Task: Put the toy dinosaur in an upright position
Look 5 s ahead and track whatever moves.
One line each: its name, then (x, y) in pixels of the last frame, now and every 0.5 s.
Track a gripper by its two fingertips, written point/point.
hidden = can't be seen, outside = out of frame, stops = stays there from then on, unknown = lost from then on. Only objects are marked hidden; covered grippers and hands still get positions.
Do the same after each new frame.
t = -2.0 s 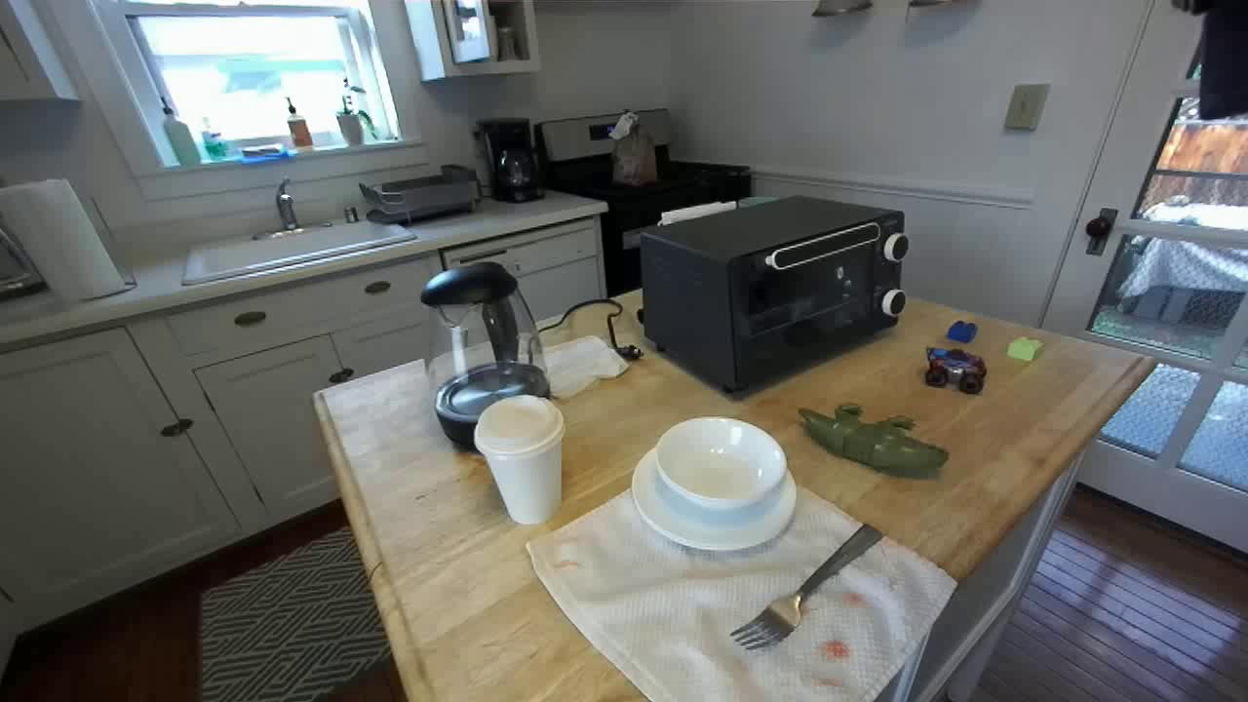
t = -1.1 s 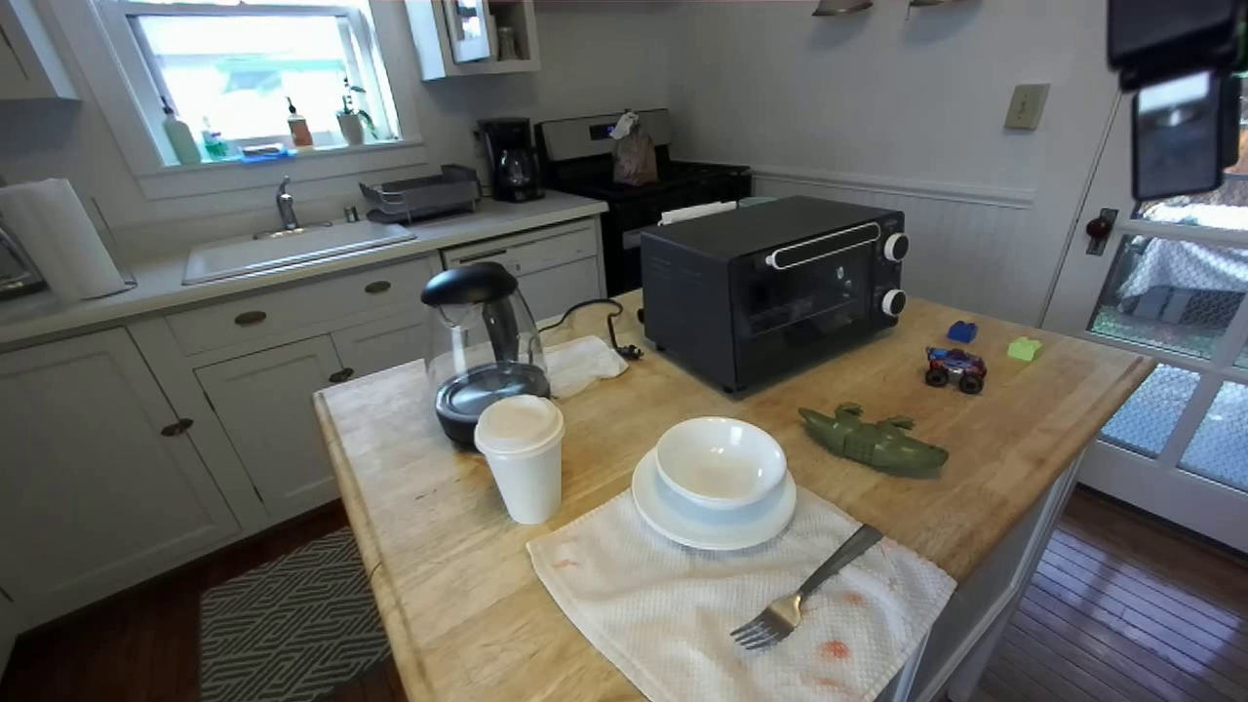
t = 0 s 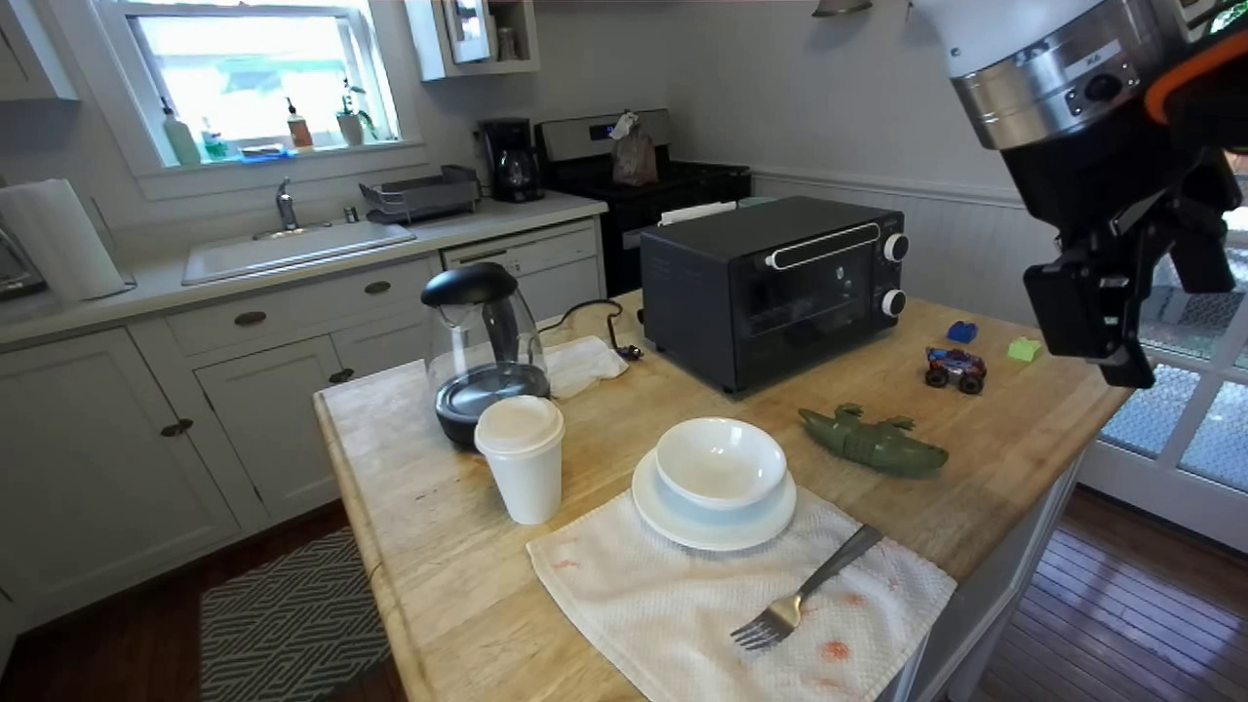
gripper: (1204, 288)/(1129, 375) (1180, 296)/(1121, 385) (1044, 310)/(1007, 390) (1035, 315)/(998, 392) (1028, 342)/(999, 418) (1015, 377)/(981, 449) (968, 390)/(931, 456) (915, 394)/(884, 460) (888, 407)/(862, 474) (879, 420)/(858, 485) (882, 416)/(861, 481)

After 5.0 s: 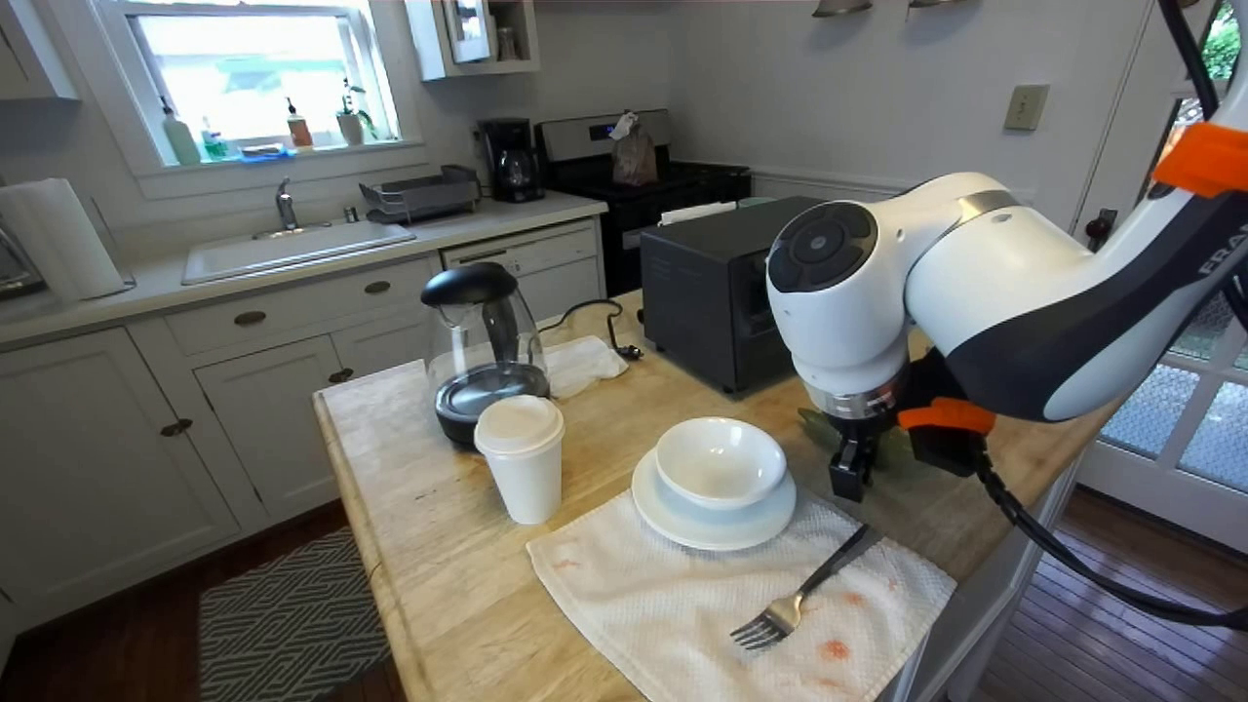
green toy dinosaur: (874, 443) (874, 443) (874, 437) (874, 433) (868, 427) (864, 421) (860, 419) (860, 424) (860, 428) (864, 433) (869, 438)
gripper: (882, 416)/(861, 481) (884, 413)/(866, 467) (883, 414)/(869, 457) (882, 413)/(869, 454) (877, 408)/(863, 447) (872, 404)/(857, 439) (870, 405)/(853, 435) (868, 410)/(850, 436) (871, 416)/(853, 436) (880, 419)/(861, 436) (883, 428)/(866, 441)

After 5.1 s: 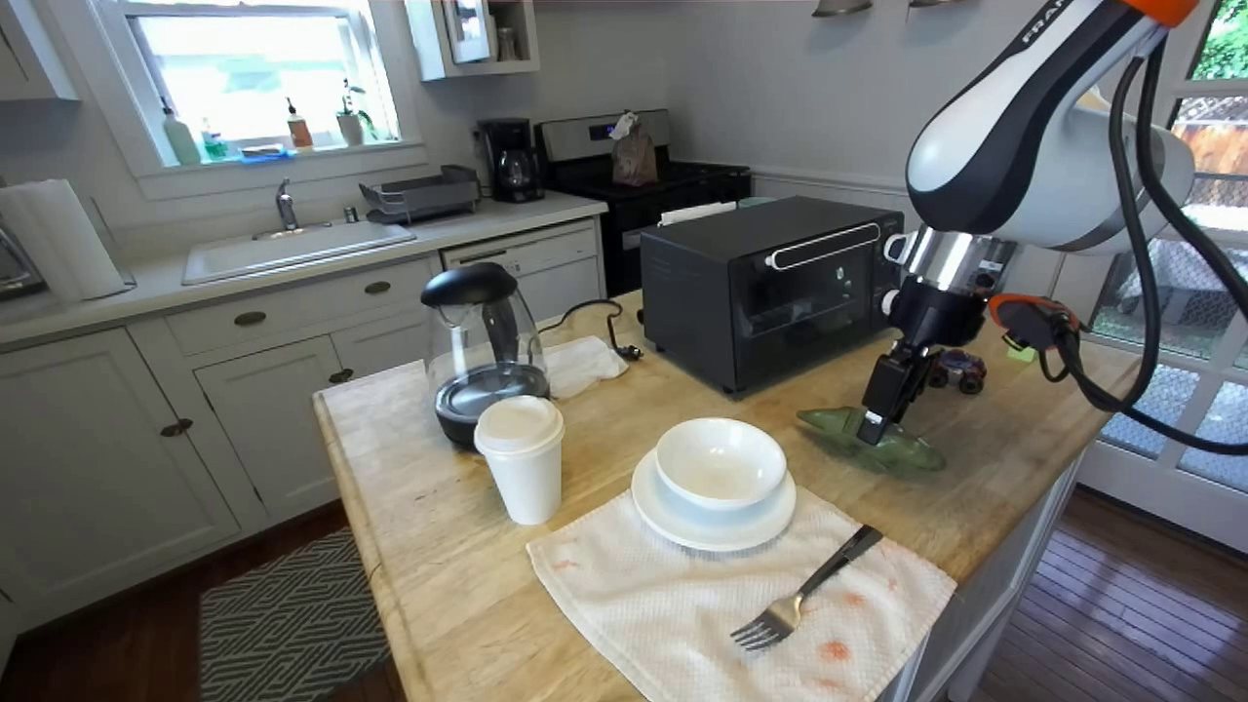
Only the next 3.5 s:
gripper: (886, 429)/(869, 441) (905, 441)/(887, 452) (915, 451)/(894, 464) (919, 429)/(889, 454) (943, 399)/(904, 433) (954, 370)/(909, 403) (977, 337)/(927, 372) (993, 321)/(940, 357)

